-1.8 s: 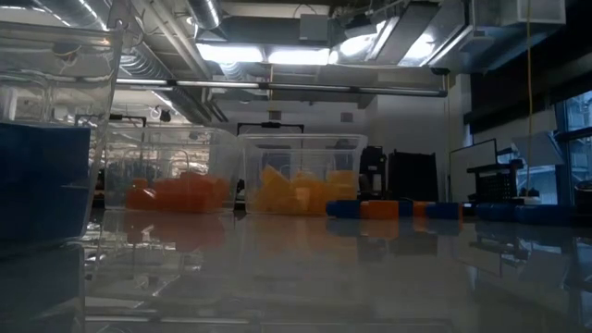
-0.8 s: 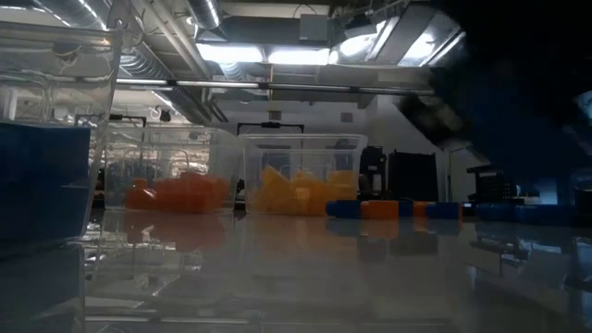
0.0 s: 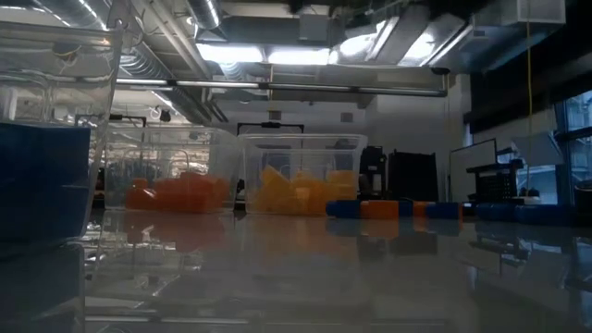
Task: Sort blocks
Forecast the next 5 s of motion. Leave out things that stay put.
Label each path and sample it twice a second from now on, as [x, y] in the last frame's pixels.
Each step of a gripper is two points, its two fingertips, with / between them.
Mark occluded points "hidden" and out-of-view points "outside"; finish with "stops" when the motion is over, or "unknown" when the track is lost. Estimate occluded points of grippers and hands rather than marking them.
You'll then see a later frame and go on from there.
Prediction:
blue block: hidden [51, 46] [31, 100] stops
robot's left gripper: outside outside outside outside [192, 3]/outside [212, 19]/[210, 7] stops
robot's right gripper: outside outside outside [296, 70]/[278, 75] [417, 107]/[393, 103] [428, 174]/[407, 160] [410, 214]/[392, 198] [404, 213]/[391, 201] [394, 211]/[384, 199] [392, 206]/[381, 194] [383, 213]/[374, 201]

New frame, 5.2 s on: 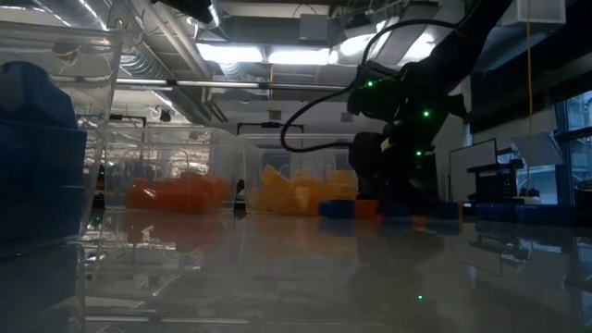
orange block: [368, 210] [359, 209] [339, 200] [319, 191] [280, 150] [237, 102] [199, 72] [199, 95] [207, 106] [199, 134] [186, 166]
blue block: [336, 209] [326, 209] [318, 209] [310, 209] stops
robot's left gripper: [212, 20]/[211, 9] [212, 20]/[211, 9] [212, 20]/[211, 9] [213, 20]/[211, 8] [199, 20]/[196, 10] [149, 1]/outside [126, 38]/[123, 27] [123, 42]/[120, 32] [125, 38]/[121, 27] [128, 36]/[125, 25] [137, 17]/[131, 2]
robot's right gripper: [376, 212]/[368, 200] [364, 206]/[362, 202] [354, 203]/[353, 203] [324, 181]/[324, 181] [285, 128]/[285, 127] [238, 56]/[238, 56] [207, 61]/[208, 61] [209, 86]/[209, 85] [211, 97]/[217, 93] [215, 104]/[221, 99] [327, 61]/[321, 62]

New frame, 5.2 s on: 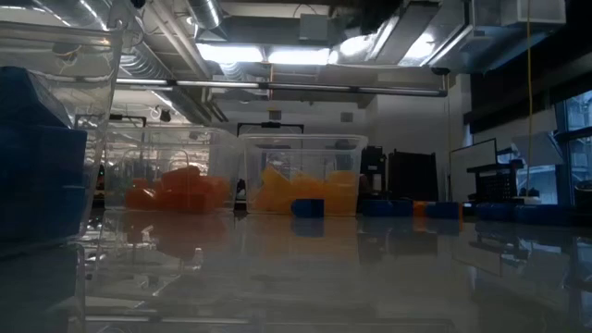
robot's right gripper: [371, 32]/[362, 37] [370, 61]/[367, 58] [303, 138]/[307, 136] [316, 210]/[320, 202] [347, 219]/[352, 209] [347, 181]/[356, 181] [314, 204]/[325, 201] [296, 214]/[307, 211] [296, 216]/[307, 214] [299, 219]/[309, 215] [303, 216]/[313, 212]

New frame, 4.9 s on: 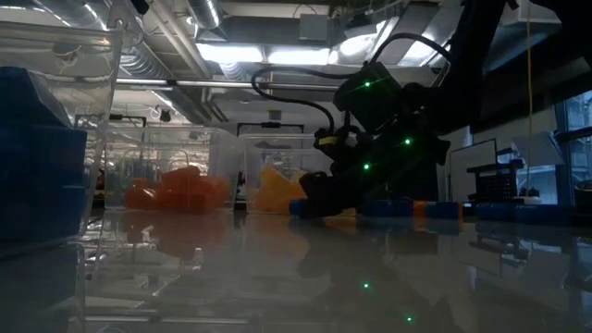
blue block: [306, 208] [306, 208] [306, 208] [306, 208] [302, 208] [290, 199] [237, 111] [183, 9] hidden hidden hidden
robot's left gripper: [149, 7]/outside [150, 7]/outside [150, 7]/outside [150, 7]/outside [150, 6]/outside [150, 6]/outside [131, 7]/outside [131, 4]/outside outside stops
robot's right gripper: [303, 216]/[313, 212] [298, 187]/[309, 184] [322, 204]/[332, 198] [310, 212]/[320, 208] [298, 214]/[307, 211] [298, 207]/[300, 207] [250, 117]/[250, 117] outside outside outside outside

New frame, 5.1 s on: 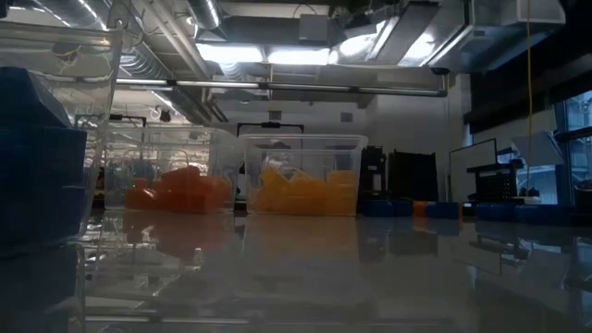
orange block: [436, 210] [436, 210] [436, 210] [436, 210] [436, 210] [436, 210] [436, 210] [436, 210] [437, 210] [443, 212] [506, 216]
blue block: [442, 211] [442, 211] [442, 211] [442, 211] [442, 211] [442, 211] [442, 211] [442, 211] [448, 211] [479, 213] [553, 216]
robot's left gripper: outside outside outside outside [351, 47]/[353, 27] [358, 70]/[361, 52] [358, 70]/[361, 52] [357, 70]/[361, 53] [357, 71]/[361, 53] [352, 81]/[355, 65] [353, 80]/[356, 63]
robot's right gripper: outside outside [231, 11]/[220, 14] outside [418, 12]/[412, 2] [452, 94]/[445, 83] [446, 159]/[445, 151] [430, 182]/[432, 179] [437, 208]/[437, 208] [444, 217]/[444, 217] [463, 209]/[463, 208]

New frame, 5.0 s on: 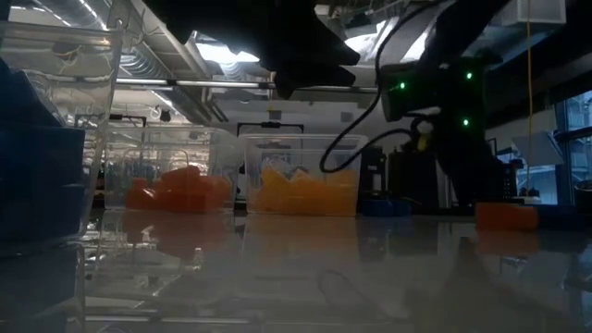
blue block: [553, 216] [553, 216] [553, 216] [553, 216] [564, 218] [574, 220] stops
robot's left gripper: [353, 80]/[356, 63] [353, 79]/[356, 62] [354, 78]/[357, 61] [353, 78]/[356, 61] [353, 78]/[356, 62] [354, 77]/[356, 61] [355, 68]/[357, 49] stops
robot's right gripper: [463, 209]/[463, 208] [470, 166]/[470, 166] [527, 194]/[527, 194] [533, 223]/[533, 223] [541, 228]/[541, 228] [540, 226]/[540, 225] [525, 164]/[524, 164] outside outside outside outside

